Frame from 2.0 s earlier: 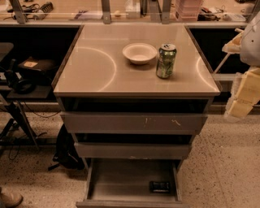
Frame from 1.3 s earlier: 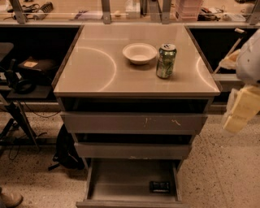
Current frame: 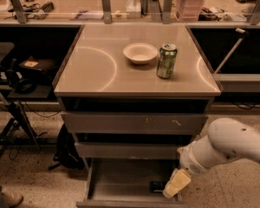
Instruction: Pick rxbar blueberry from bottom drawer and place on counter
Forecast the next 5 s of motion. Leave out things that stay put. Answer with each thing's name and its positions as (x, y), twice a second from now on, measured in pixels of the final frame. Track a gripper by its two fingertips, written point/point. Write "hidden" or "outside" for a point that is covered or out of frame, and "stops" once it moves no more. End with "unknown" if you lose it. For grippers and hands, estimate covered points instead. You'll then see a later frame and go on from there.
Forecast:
robot gripper: (167, 195)/(178, 150) (164, 195)/(177, 152) (165, 197)/(180, 156) (168, 198)/(186, 156) (173, 191)/(193, 149) (172, 188)/(193, 152) (173, 178)/(196, 153) (172, 185)/(191, 166) (171, 191)/(189, 172) (163, 196)/(181, 180) (157, 199)/(176, 182)

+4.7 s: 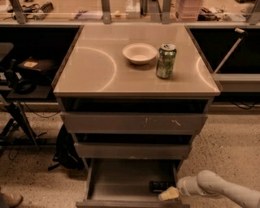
robot gripper: (160, 198)/(179, 182) (156, 200)/(175, 183) (151, 202)/(171, 183) (147, 203)/(167, 183) (143, 201)/(162, 181) (139, 198)/(157, 179) (136, 193)/(155, 177) (139, 193)/(158, 177) (149, 194)/(168, 180) (148, 195)/(167, 181) (144, 197)/(165, 184)

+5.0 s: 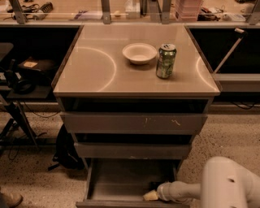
dark blue rxbar blueberry: (160, 187) (159, 187) (159, 188) (159, 189) (159, 189) (162, 185) (170, 175) (179, 162) (186, 148) (190, 139) (196, 147)
robot gripper: (144, 197)/(165, 184) (145, 198)/(165, 185) (145, 198)/(165, 186) (149, 195)/(161, 186) (153, 192)/(160, 187) (157, 188)/(164, 183) (165, 178)/(173, 173) (174, 165)/(183, 160) (183, 150)/(191, 146) (187, 141)/(196, 137) (193, 147)/(200, 144)

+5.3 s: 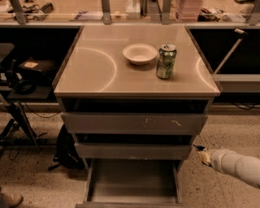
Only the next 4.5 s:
dark blue rxbar blueberry: (203, 155) (219, 143) (231, 117) (229, 76) (218, 56) (201, 53) (188, 70) stops
robot gripper: (198, 154)/(205, 150) (213, 143)/(221, 139) (225, 116)/(233, 113) (223, 76)/(232, 72) (211, 56)/(221, 52) (195, 55)/(205, 51) (184, 75)/(193, 72) stops

